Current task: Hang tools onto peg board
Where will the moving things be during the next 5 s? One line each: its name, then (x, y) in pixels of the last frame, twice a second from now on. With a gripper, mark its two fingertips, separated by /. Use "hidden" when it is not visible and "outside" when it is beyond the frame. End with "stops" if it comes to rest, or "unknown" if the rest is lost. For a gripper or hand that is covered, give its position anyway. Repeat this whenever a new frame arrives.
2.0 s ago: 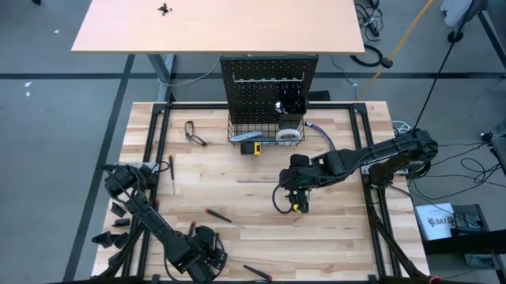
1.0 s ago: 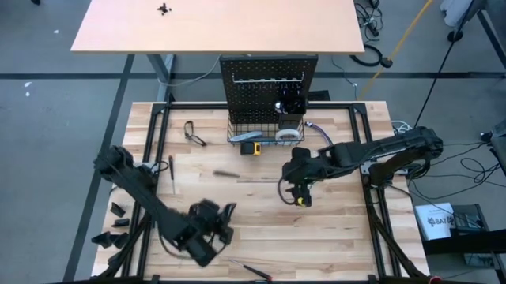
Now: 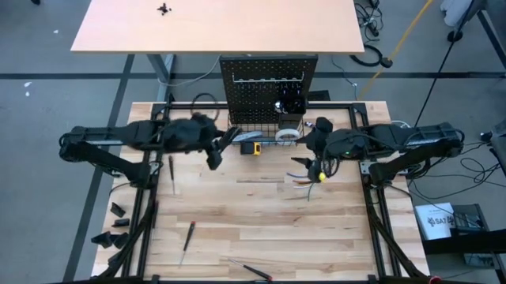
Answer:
safety glasses: hidden (194, 134) (194, 134) (194, 134) (194, 134) hidden hidden hidden hidden hidden (213, 156)
robot's left gripper: (227, 135)/(230, 141) (238, 121)/(239, 127) (252, 121)/(252, 127) (249, 114)/(250, 127) (230, 115)/(233, 130) (203, 137)/(208, 150) (198, 138)/(198, 152) (197, 140)/(195, 153) (193, 141)/(192, 153) (199, 145)/(199, 146) (203, 162)/(202, 162)
robot's right gripper: (292, 158)/(296, 142) (282, 164)/(289, 152) (289, 159)/(298, 147) (292, 150)/(302, 138) (297, 149)/(307, 138) (296, 146)/(307, 135) (296, 142)/(307, 131) (296, 143)/(307, 131) (298, 143)/(307, 131) (297, 143)/(307, 131) (265, 161)/(266, 143)

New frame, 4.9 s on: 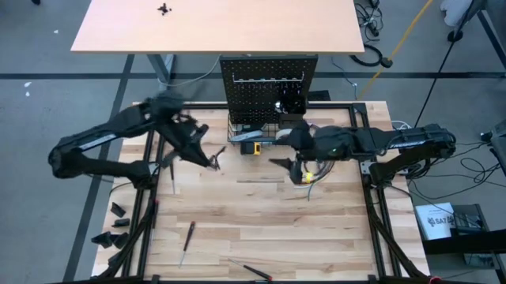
safety glasses: (213, 159) (216, 155) (226, 155) (234, 147) (231, 135) (226, 123) (224, 120) (225, 119) (230, 116) (239, 108) (239, 102)
robot's left gripper: (208, 165)/(208, 166) (184, 162)/(183, 163) (205, 162)/(204, 163) (221, 152)/(220, 153) (231, 138)/(231, 138) (224, 124)/(225, 125) (224, 117)/(224, 117) (226, 118)/(226, 118) (231, 111)/(232, 112) (238, 108)/(239, 108) (237, 99)/(237, 99)
robot's right gripper: (269, 159)/(273, 144) (248, 153)/(250, 133) (250, 156)/(255, 136) (251, 159)/(256, 139) (288, 120)/(303, 107) (299, 115)/(314, 103) (298, 116)/(314, 104) (298, 117)/(313, 106) (297, 117)/(312, 105) (310, 108)/(327, 98) (317, 101)/(334, 91)

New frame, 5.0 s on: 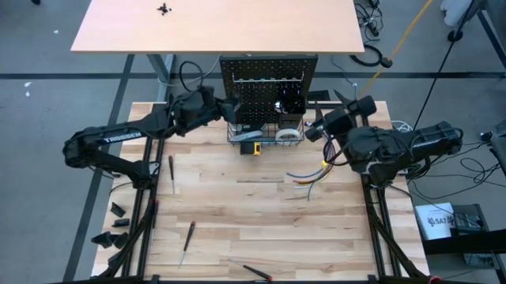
safety glasses: (239, 102) (240, 102) (241, 100) (240, 99) (240, 98) (241, 98) (241, 100) (241, 103) (240, 107) (241, 106) (235, 118)
robot's left gripper: (237, 99)/(237, 99) (242, 99)/(243, 99) (242, 98)/(243, 98) (240, 94)/(241, 95) (241, 94)/(242, 94) (241, 95)/(242, 95) (242, 96)/(243, 96) (243, 98)/(244, 98) (242, 98)/(245, 99) (244, 99)/(245, 99) (231, 115)/(232, 115)
robot's right gripper: (317, 101)/(334, 91) (315, 99)/(332, 89) (315, 100)/(332, 90) (316, 101)/(332, 92) (313, 104)/(329, 94) (313, 104)/(329, 94) (313, 104)/(329, 94) (309, 109)/(324, 98) (308, 113)/(322, 101) (308, 114)/(322, 102) (307, 117)/(320, 105)

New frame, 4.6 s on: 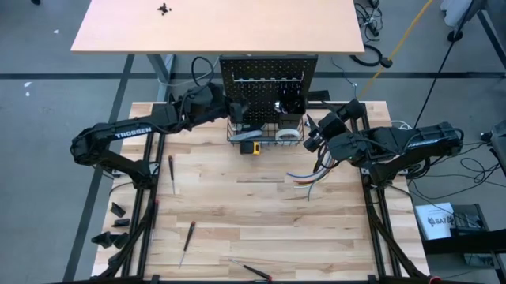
safety glasses: (240, 106) (234, 121) hidden hidden hidden hidden hidden hidden hidden hidden hidden
robot's left gripper: (245, 100)/(245, 100) (228, 113)/(229, 113) (241, 103)/(242, 103) (243, 99)/(243, 100) (243, 98)/(244, 99) (241, 96)/(242, 97) (240, 92)/(241, 93) (240, 90)/(241, 90) (239, 88)/(240, 88) (237, 88)/(243, 91) (234, 91)/(243, 96)
robot's right gripper: (308, 114)/(322, 102) (307, 116)/(321, 104) (317, 100)/(331, 88) (322, 90)/(337, 79) (322, 76)/(333, 62) (325, 73)/(336, 59) stops

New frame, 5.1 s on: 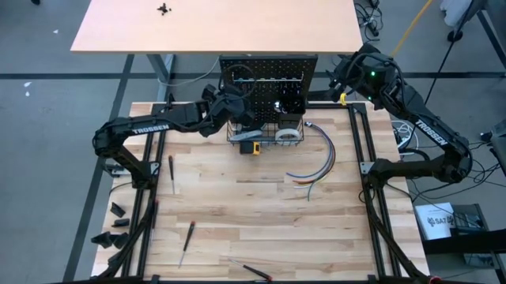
black and red screwdriver: (172, 173) (172, 173) (172, 173) (172, 173) (172, 173) (172, 173) (173, 173) (175, 173) (175, 172) (201, 164) (227, 158)
robot's left gripper: (234, 92)/(243, 97) (231, 91)/(239, 98) (214, 110)/(221, 118) (186, 144)/(193, 149) (177, 153)/(185, 156) (168, 158)/(177, 161) (168, 163)/(176, 166) (171, 166)/(178, 168) (179, 165)/(180, 166) (208, 155)/(209, 155) (233, 154)/(233, 155)
robot's right gripper: (326, 70)/(337, 57) (326, 70)/(337, 57) (307, 84)/(316, 71) (260, 119)/(264, 109) (247, 151)/(251, 141) (250, 155)/(254, 143) (257, 159)/(260, 148) (258, 161)/(261, 149) (258, 161)/(261, 149) (262, 160)/(265, 147) (256, 158)/(258, 145)

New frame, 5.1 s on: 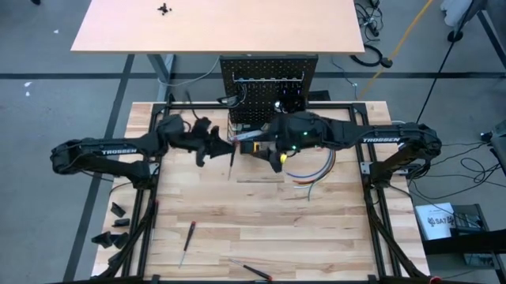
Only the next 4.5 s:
black and red screwdriver: (232, 157) (235, 153) (240, 154) (245, 155) (244, 154) (243, 152) (244, 154) stops
robot's left gripper: (235, 150)/(235, 150) (236, 145)/(236, 146) (240, 145)/(240, 147) (247, 147)/(246, 148) (247, 147)/(247, 149) (248, 145)/(247, 152) stops
robot's right gripper: (251, 153)/(253, 140) (243, 138)/(245, 125) (240, 145)/(242, 133) (240, 149)/(241, 136) (241, 144)/(241, 142) (240, 142)/(240, 140) (240, 140)/(240, 138) (241, 143)/(241, 141) (241, 143)/(241, 141) (237, 145)/(237, 143)

